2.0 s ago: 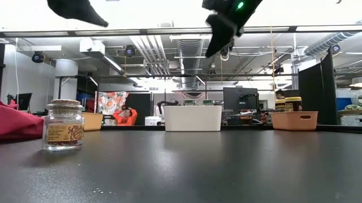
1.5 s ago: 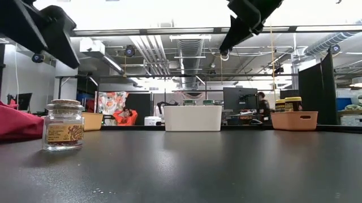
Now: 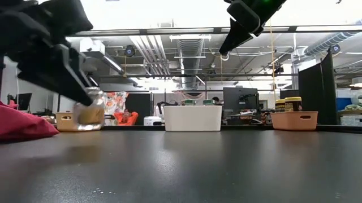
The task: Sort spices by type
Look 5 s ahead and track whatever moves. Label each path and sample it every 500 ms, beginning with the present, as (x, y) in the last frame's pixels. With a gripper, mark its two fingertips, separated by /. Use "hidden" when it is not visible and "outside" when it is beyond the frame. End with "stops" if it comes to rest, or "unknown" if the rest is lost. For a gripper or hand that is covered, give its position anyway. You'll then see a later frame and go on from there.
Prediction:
small glass spice jar with tan label: (89, 109) (111, 67) (84, 89) (79, 99) (79, 106) (79, 114) hidden hidden hidden hidden hidden
left gripper: (89, 105)/(96, 92) (116, 65)/(119, 60) (76, 85)/(94, 86) (71, 94)/(89, 96) (72, 102)/(87, 103) (72, 109)/(86, 110) (72, 112)/(85, 113) (71, 113)/(85, 114) (73, 106)/(88, 108) (86, 80)/(98, 81) (98, 52)/(109, 50)
right gripper: (219, 52)/(223, 55) (215, 55)/(218, 56) (210, 53)/(214, 55) (211, 54)/(214, 57) (211, 55)/(214, 57) (211, 55)/(214, 57) (211, 55)/(214, 58) (211, 55)/(214, 58) (216, 48)/(219, 51) (222, 38)/(226, 41) outside

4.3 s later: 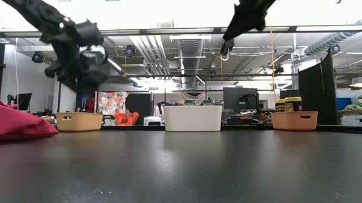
spice bottle with yellow lid: hidden hidden hidden hidden hidden hidden (333, 46) (248, 67) (250, 68) (276, 69) (279, 82)
left gripper: (78, 94)/(92, 98) (97, 58)/(108, 55) (99, 51)/(109, 49) stops
right gripper: (222, 38)/(226, 41) outside outside outside outside outside (321, 25)/(354, 17) (242, 57)/(257, 54) (245, 58)/(260, 56) (269, 60)/(284, 58) (270, 74)/(284, 70)

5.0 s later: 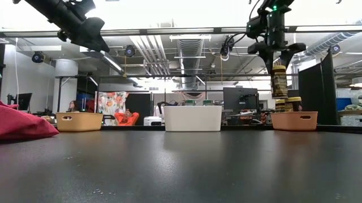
spice bottle with yellow lid: (279, 82) (273, 77) (278, 89) (281, 90) (283, 92) (284, 94) (285, 101) (286, 103) (287, 111) stops
spice bottle with yellow lid: (294, 113) (295, 113) (296, 113) (299, 113) (300, 113) stops
left gripper: (100, 52)/(109, 51) (100, 52)/(109, 51) (100, 53)/(109, 51) (99, 54)/(109, 52) (99, 54)/(109, 53) (99, 54)/(109, 53) (99, 54)/(109, 53) (99, 54)/(109, 53) (99, 54)/(109, 53) (99, 54)/(109, 53) (121, 37)/(120, 30)
right gripper: (270, 74)/(284, 70) (265, 69)/(280, 67) (269, 81)/(283, 77) (271, 83)/(285, 79) (273, 85)/(286, 80) (273, 87)/(287, 82) (274, 94)/(287, 88) (274, 96)/(288, 91) (273, 96)/(287, 93) (269, 85)/(281, 84) outside

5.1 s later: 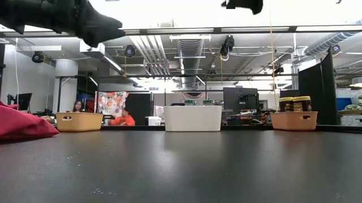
left gripper: (126, 34)/(122, 25) (96, 22)/(90, 13) (88, 30)/(82, 22) (94, 51)/(90, 44) (96, 55)/(92, 48) stops
right gripper: outside (255, 10)/(259, 3) (271, 9)/(275, 4) (299, 9)/(303, 5) (302, 16)/(306, 11) stops

